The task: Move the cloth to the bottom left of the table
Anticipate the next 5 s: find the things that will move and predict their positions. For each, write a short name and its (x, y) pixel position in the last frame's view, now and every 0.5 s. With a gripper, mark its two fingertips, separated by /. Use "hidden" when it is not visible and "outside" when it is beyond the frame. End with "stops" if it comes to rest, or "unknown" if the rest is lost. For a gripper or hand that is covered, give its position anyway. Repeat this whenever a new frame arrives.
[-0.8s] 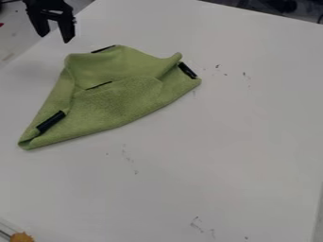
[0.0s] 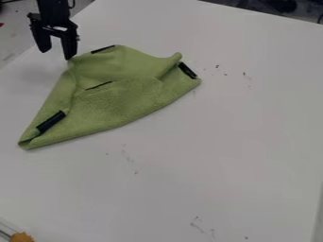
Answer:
green cloth: (104, 93) (104, 93) (104, 93) (104, 93) (104, 93) (104, 93) (106, 91) (104, 91) (103, 91) (94, 92) (82, 95)
black robot gripper: (44, 52)/(69, 60) (46, 73)/(77, 81) (51, 127)/(82, 131) (49, 127)/(79, 131) (44, 130)/(75, 132) (40, 132)/(70, 134) (43, 130)/(65, 131) (35, 124)/(50, 125) (27, 119)/(36, 119) (18, 118)/(25, 119) (8, 121)/(17, 122)

